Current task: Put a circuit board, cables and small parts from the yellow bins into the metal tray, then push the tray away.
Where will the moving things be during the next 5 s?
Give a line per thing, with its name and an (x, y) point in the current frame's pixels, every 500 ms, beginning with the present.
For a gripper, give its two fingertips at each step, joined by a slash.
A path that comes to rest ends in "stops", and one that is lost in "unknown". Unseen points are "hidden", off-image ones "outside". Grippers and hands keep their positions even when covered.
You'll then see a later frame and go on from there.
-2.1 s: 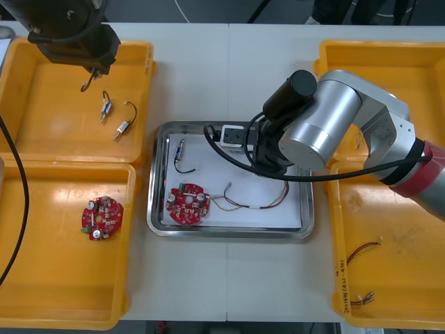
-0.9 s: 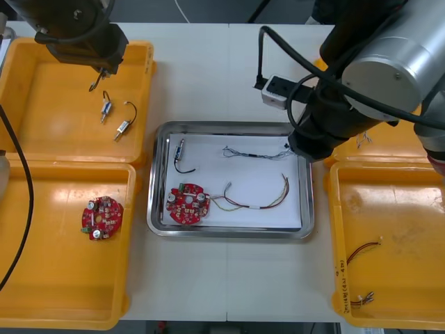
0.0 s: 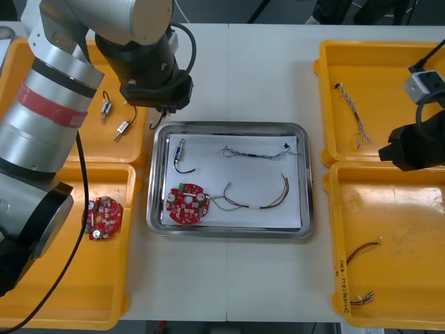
small solenoid with black wire: (161, 115) (182, 144) (187, 150) (191, 156) (195, 162) stops
robot's left gripper: (174, 112)/(166, 112) (194, 136)/(186, 136) (202, 151)/(194, 151) (203, 159)/(196, 158) (210, 159)/(188, 158) (212, 153)/(190, 150) (169, 129)/(144, 130) (116, 126)/(93, 123) (73, 148)/(48, 145) (50, 166)/(24, 164) (33, 175)/(7, 173)
robot's right gripper: (382, 157)/(407, 152) (434, 178)/outside (439, 196)/outside (433, 201)/outside (431, 202)/outside (428, 200)/outside (392, 191)/(416, 187) (334, 181)/(354, 170) (287, 208)/(301, 188) (242, 230)/(247, 204) (235, 246)/(236, 221)

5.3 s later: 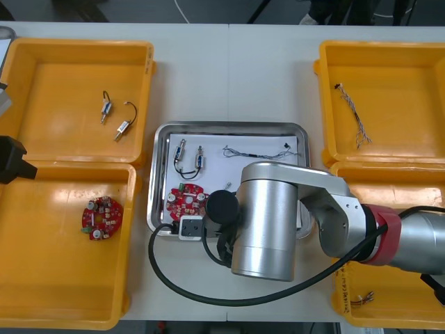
metal tray with white liner: (230, 180) (230, 179) (229, 179) (230, 169) (229, 152) (227, 132) (227, 117) (228, 101) (230, 85) (230, 71) (231, 63)
round red circuit board: (188, 204) (188, 204) (188, 203) (189, 192) (190, 174) (188, 155) (188, 140) (189, 123) (192, 106) (192, 92) (193, 84)
small solenoid with black wire: (196, 162) (196, 162) (196, 161) (198, 152) (199, 135) (197, 118) (196, 104) (198, 90) (201, 75) (201, 62) (201, 54)
small solenoid with black wire: (180, 156) (180, 156) (180, 155) (182, 146) (183, 128) (181, 112) (180, 98) (183, 84) (186, 69) (187, 57) (186, 49)
twisted grey cable: (259, 153) (259, 153) (259, 152) (261, 144) (260, 128) (257, 110) (255, 96) (257, 82) (258, 67) (257, 55) (256, 46)
red, black and yellow cable: (252, 197) (252, 197) (252, 196) (252, 187) hidden hidden hidden hidden hidden hidden hidden
robot's right gripper: (231, 248)/(232, 224) (227, 244)/(228, 220) (229, 239)/(229, 224) (229, 229)/(229, 222) (227, 206)/(228, 199) (226, 184)/(226, 179) (224, 166)/(224, 161) (223, 151)/(224, 146) (227, 131)/(228, 126) (227, 113)/(227, 109) (227, 102)/(227, 98)

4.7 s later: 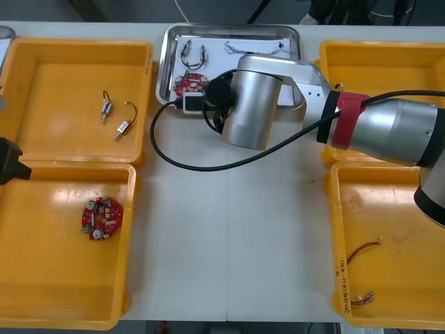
robot's right gripper: (227, 108)/(228, 104) (228, 100)/(228, 96) (233, 109)/(235, 88) (243, 115)/(249, 93) (279, 123)/(294, 106) (315, 137)/(338, 128) (386, 155)/(412, 156) (423, 174)/outside (430, 187)/outside stops

